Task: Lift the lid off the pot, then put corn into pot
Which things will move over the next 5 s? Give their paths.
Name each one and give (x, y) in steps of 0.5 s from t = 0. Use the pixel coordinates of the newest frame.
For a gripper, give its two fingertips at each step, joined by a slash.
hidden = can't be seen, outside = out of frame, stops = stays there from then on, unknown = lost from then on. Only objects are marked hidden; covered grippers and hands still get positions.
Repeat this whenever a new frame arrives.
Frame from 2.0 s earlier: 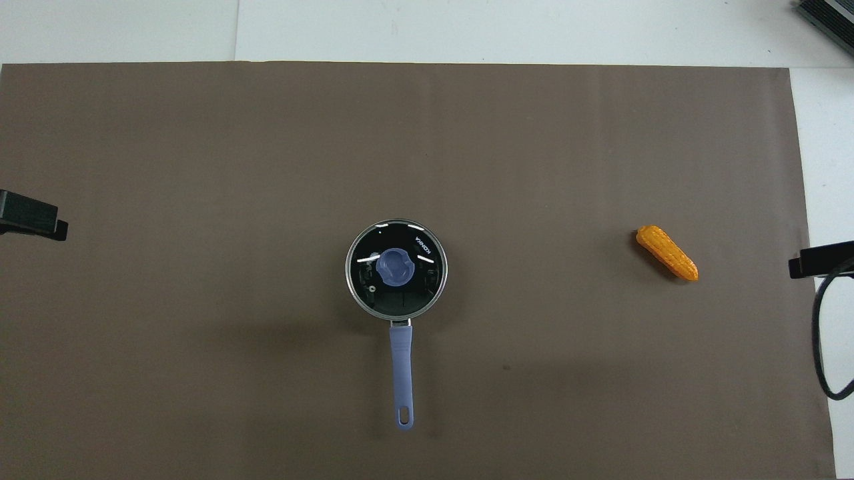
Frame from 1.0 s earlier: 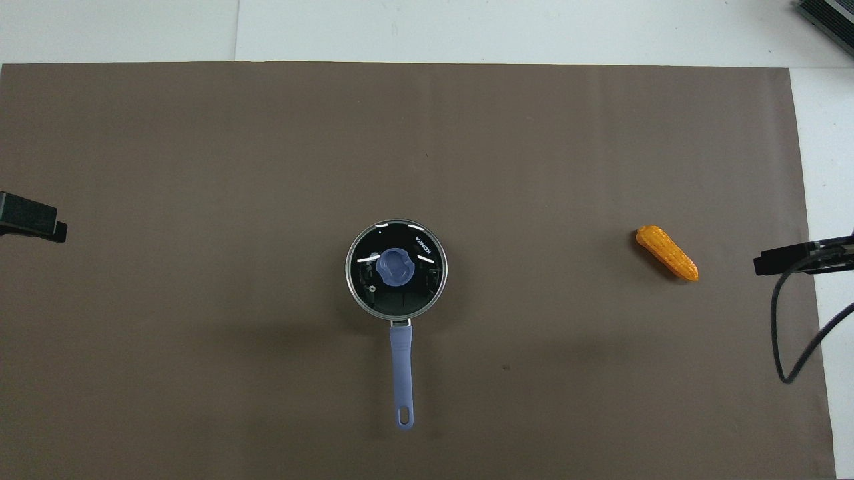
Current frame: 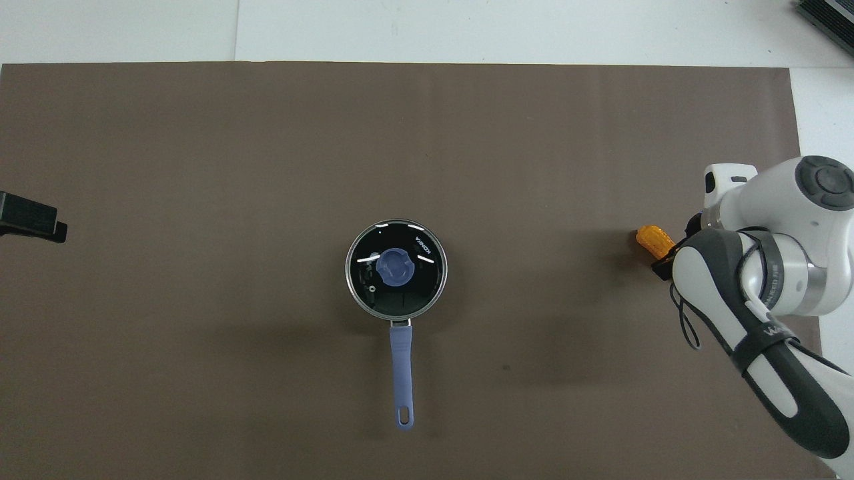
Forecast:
glass lid with blue knob: (396, 269) (396, 269) (396, 269) (396, 269) (396, 269) (396, 269) (396, 269) (393, 266) (364, 250) (288, 230) (214, 235)
yellow corn cob: (667, 253) (667, 253) (668, 251) (674, 241) (686, 225) (716, 223) (743, 229) (737, 229) (698, 232) (574, 239) (484, 244)
robot's left gripper: (56, 232)/outside (56, 232)/outside (74, 233)/outside (207, 244)/(132, 237) (343, 245)/(279, 244) (412, 256)/(357, 258) (422, 267)/(371, 270) (403, 266)/(379, 267) (384, 249)/(358, 251) (294, 225)/(266, 228) (213, 226)/(185, 229)
robot's right gripper: (687, 234)/(656, 266) (676, 241)/(649, 273) (667, 251)/(655, 264) (680, 235)/(665, 245) (691, 217)/(670, 223) (720, 225)/(697, 229) (752, 234)/(725, 237) (745, 233)/(718, 236) (703, 235)/(676, 237) (582, 238)/(557, 238) (465, 253)/(443, 254)

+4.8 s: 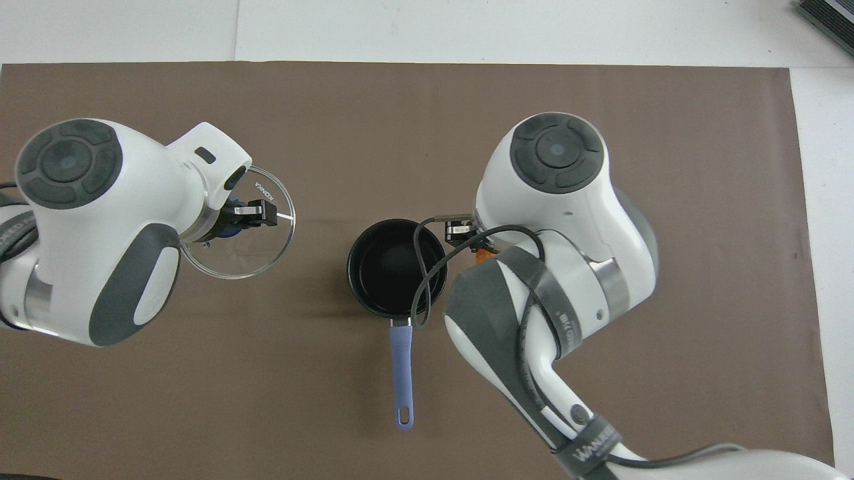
glass lid with blue knob: (237, 221) (182, 253) (139, 283) (166, 300) stops
yellow corn cob: (484, 244) hidden hidden hidden (386, 271) stops
robot's left gripper: (245, 222)/(217, 225) (171, 247)/(144, 249) (142, 283)/(116, 283) (170, 302)/(147, 301) (179, 293)/(133, 291) (153, 245)/(97, 247) (119, 225)/(55, 228) (78, 231)/(5, 233) (77, 233)/(3, 234) (84, 232)/(9, 231) (73, 232)/outside
robot's right gripper: (496, 246)/(472, 245) (433, 260)/(411, 261) (419, 273)/(398, 274) (410, 280)/(390, 281) (411, 275)/(390, 275) (402, 268)/(382, 268) (419, 265)/(371, 263) (493, 236)/(435, 227) (597, 213)/(535, 194) (680, 209)/(612, 185) (728, 205)/(656, 192)

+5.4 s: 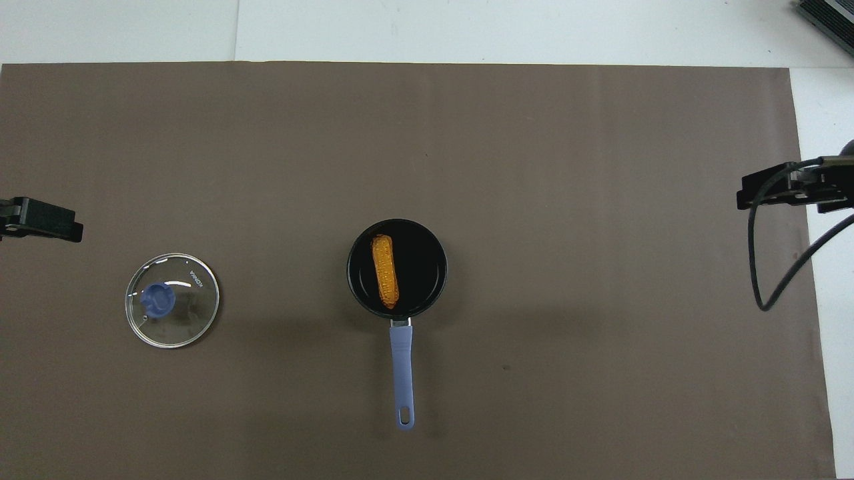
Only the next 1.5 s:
robot's right gripper: (818, 203)/(742, 200) (826, 204)/(751, 202) outside/(780, 213) outside/(775, 231)

